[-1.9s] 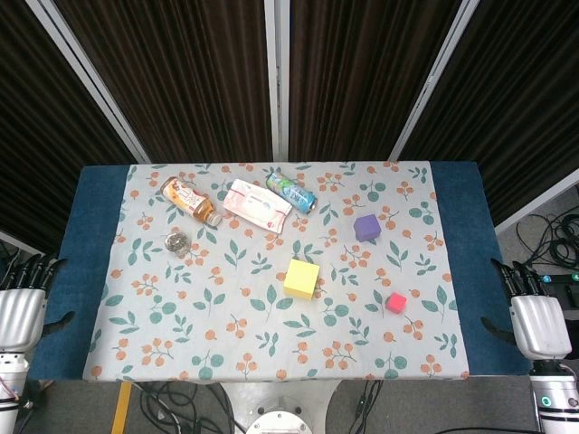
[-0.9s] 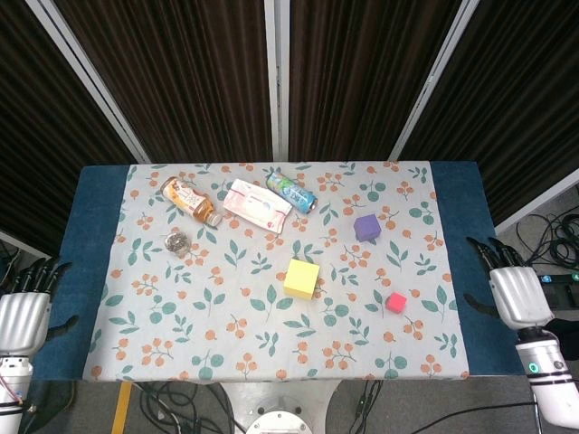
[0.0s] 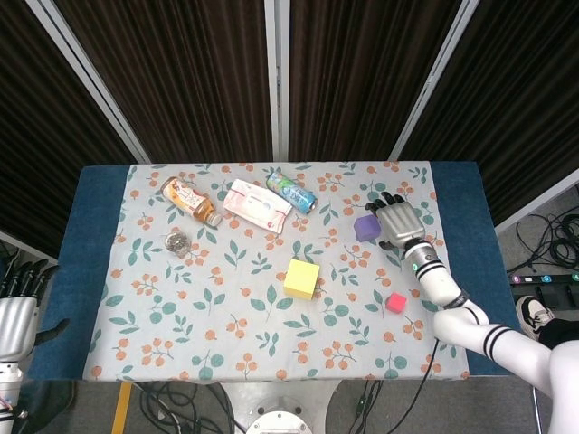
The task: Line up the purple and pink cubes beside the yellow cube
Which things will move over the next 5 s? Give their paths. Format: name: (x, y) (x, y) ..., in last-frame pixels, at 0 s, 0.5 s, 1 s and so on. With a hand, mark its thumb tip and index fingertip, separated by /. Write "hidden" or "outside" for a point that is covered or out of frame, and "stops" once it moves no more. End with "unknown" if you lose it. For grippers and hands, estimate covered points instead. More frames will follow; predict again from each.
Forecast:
purple cube: (367, 228) (367, 228) (365, 231) (360, 251) (346, 272) (333, 277) (323, 271) (327, 277) stops
right robot hand: (380, 243)/(365, 207) (372, 241)/(360, 210) (370, 240)/(361, 215) (366, 261)/(358, 236) (353, 281)/(346, 257) (339, 286)/(331, 262) (328, 280)/(320, 257) (332, 286)/(324, 262) (329, 286)/(322, 262) (328, 287)/(321, 263) (329, 289)/(318, 259)

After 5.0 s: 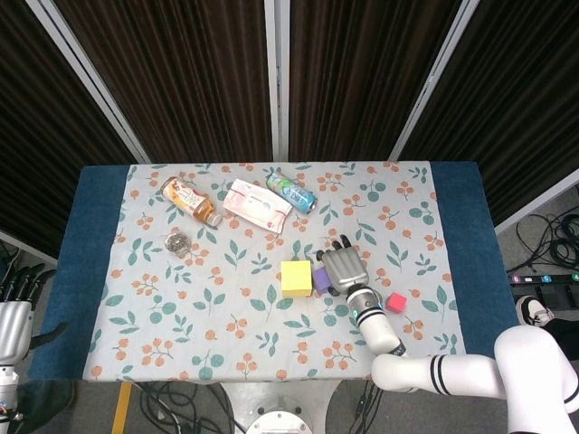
pink cube: (395, 303) (395, 303) (395, 303) (395, 303) (395, 303) (395, 303) (395, 303) (395, 303) (386, 291) (357, 269) (340, 263)
right robot hand: (329, 289)/(318, 259) (329, 290)/(316, 252) (326, 287)/(313, 248) (323, 284)/(310, 244) (330, 282)/(317, 242) (369, 294)/(351, 261) (403, 310)/(382, 282) (404, 311)/(385, 288) (394, 299)/(380, 280) (363, 277)/(354, 258) (346, 271)/(337, 252)

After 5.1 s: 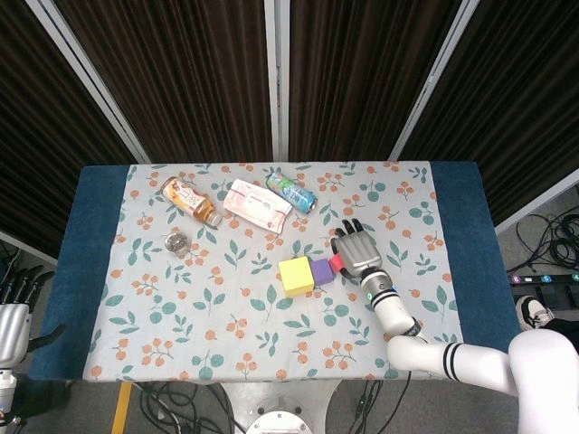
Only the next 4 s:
pink cube: (337, 262) (336, 264) (336, 264) (336, 264) (336, 266) (336, 268) (336, 268) (328, 271) (328, 271)
right robot hand: (343, 270)/(335, 251) (340, 274)/(329, 250) (347, 273)/(335, 250) (346, 272)/(333, 251) (345, 276)/(331, 256) (352, 277)/(338, 257) (356, 282)/(343, 260) (348, 287)/(336, 266) (394, 267)/(381, 237)

